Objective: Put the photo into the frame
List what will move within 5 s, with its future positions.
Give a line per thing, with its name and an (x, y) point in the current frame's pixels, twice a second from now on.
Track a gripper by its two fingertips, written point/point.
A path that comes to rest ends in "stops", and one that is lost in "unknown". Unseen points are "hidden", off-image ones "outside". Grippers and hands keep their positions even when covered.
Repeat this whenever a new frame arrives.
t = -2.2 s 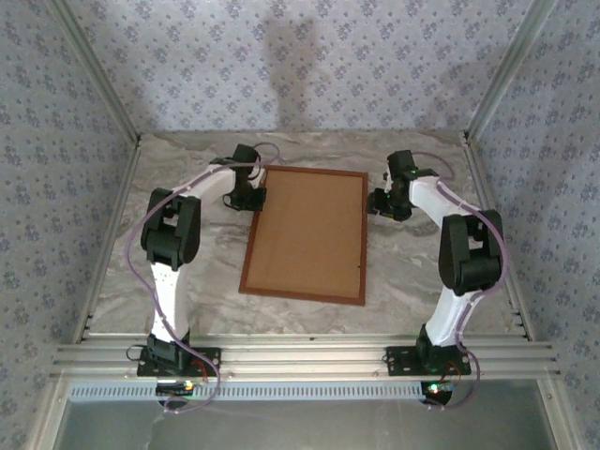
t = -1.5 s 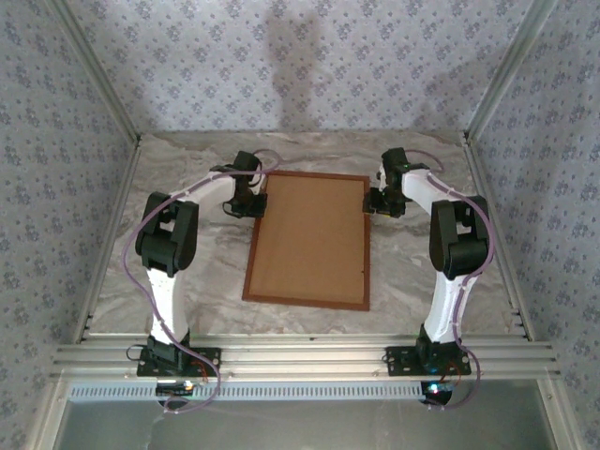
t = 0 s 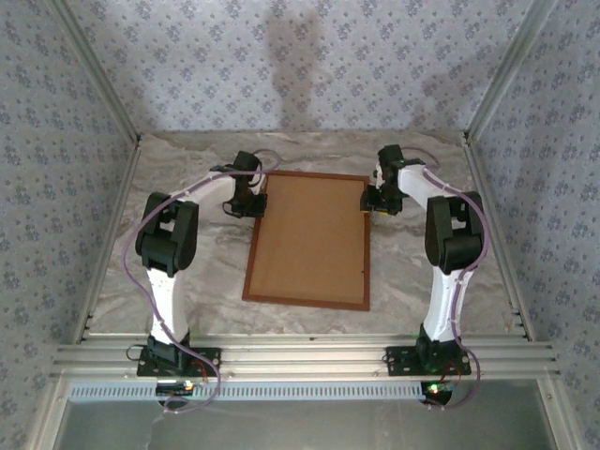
wooden picture frame with brown backing: (311, 241) (313, 245) (315, 250) stops
robot's left gripper: (258, 216)/(260, 216) (258, 216)/(260, 216) (258, 217)/(260, 217) (261, 232)/(262, 232) (254, 234)/(271, 229) (254, 232)/(262, 230) stops
robot's right gripper: (365, 210)/(380, 212) (364, 213)/(378, 215) (360, 211)/(375, 214) (358, 199)/(369, 204) (357, 193)/(368, 198) (367, 184)/(380, 187) (360, 191)/(373, 193) stops

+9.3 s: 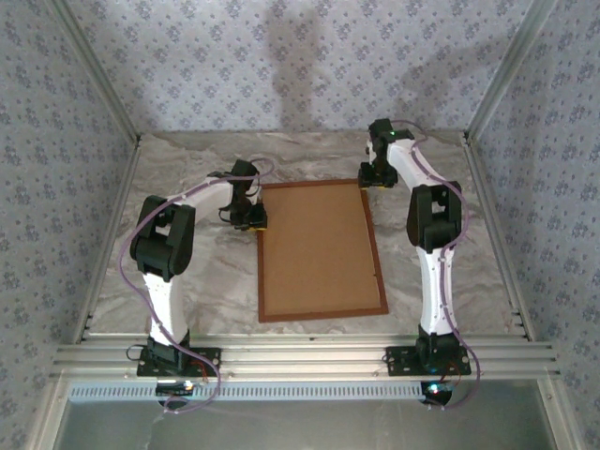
robot's right gripper: (365, 187)/(379, 187) (364, 191)/(378, 191) (363, 192)/(377, 192) (361, 193)/(374, 193) (355, 196)/(370, 195) (351, 197)/(367, 196) (348, 196)/(363, 193) (350, 196)/(365, 194) (347, 197)/(362, 196) (346, 197)/(361, 196) (339, 199)/(353, 198)

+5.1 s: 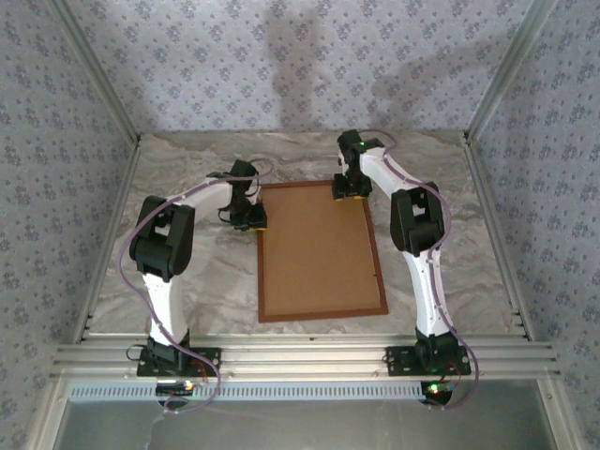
robot's right gripper: (339, 199)/(353, 198) (348, 186)/(363, 186) (366, 190)/(384, 191) (366, 193)/(383, 194) (364, 194)/(380, 195) (363, 194)/(379, 195) (361, 194)/(377, 195) (359, 196)/(375, 196) (353, 192)/(382, 192) (362, 193)/(390, 191) (364, 195)/(392, 193)

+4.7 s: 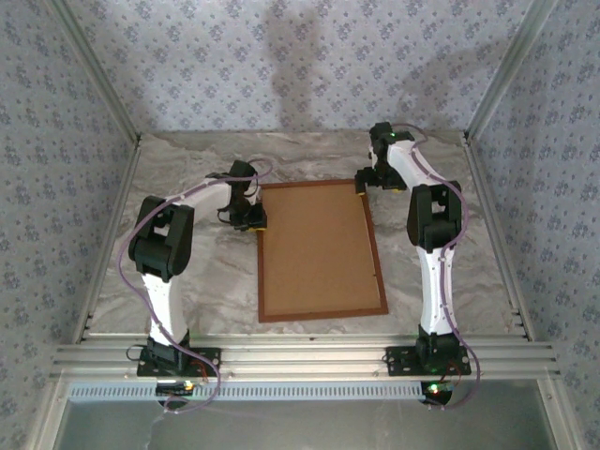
wooden picture frame with brown backing: (318, 251) (318, 251) (318, 251) (318, 251) (318, 251) (313, 252) (306, 254) stops
robot's left gripper: (258, 230)/(263, 229) (258, 230)/(263, 229) (258, 230)/(263, 229) (257, 230)/(263, 229) (246, 224)/(262, 222) (234, 215)/(252, 211) (236, 221)/(252, 217) (244, 220)/(252, 218) stops
robot's right gripper: (363, 192)/(392, 191) (363, 195)/(391, 193) (358, 197)/(385, 194) (355, 195)/(382, 192) (368, 205)/(389, 208) (359, 229)/(376, 234) (351, 212)/(369, 216) (357, 195)/(376, 196) (353, 198)/(372, 197) stops

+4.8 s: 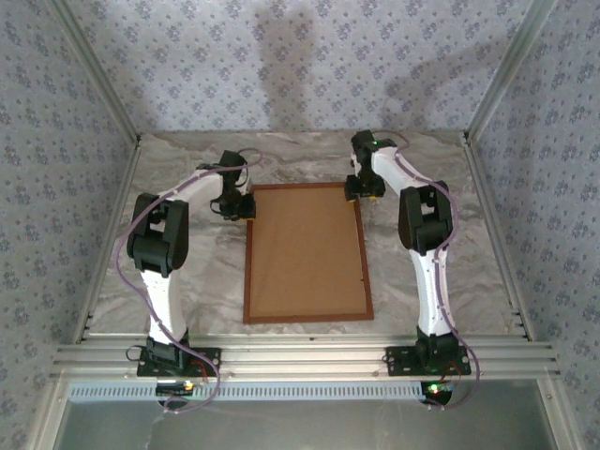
robot's left gripper: (247, 219)/(252, 219) (243, 218)/(253, 217) (230, 199)/(246, 197) (231, 208)/(246, 206) (238, 207)/(253, 205) (240, 207)/(254, 205) (245, 209)/(259, 209) (244, 207)/(261, 206) (231, 203)/(248, 201) (233, 207)/(249, 205) (234, 208)/(251, 206)
robot's right gripper: (353, 200)/(369, 198) (356, 198)/(374, 197) (359, 210)/(377, 212) (357, 227)/(368, 228) (358, 227)/(362, 227) stops

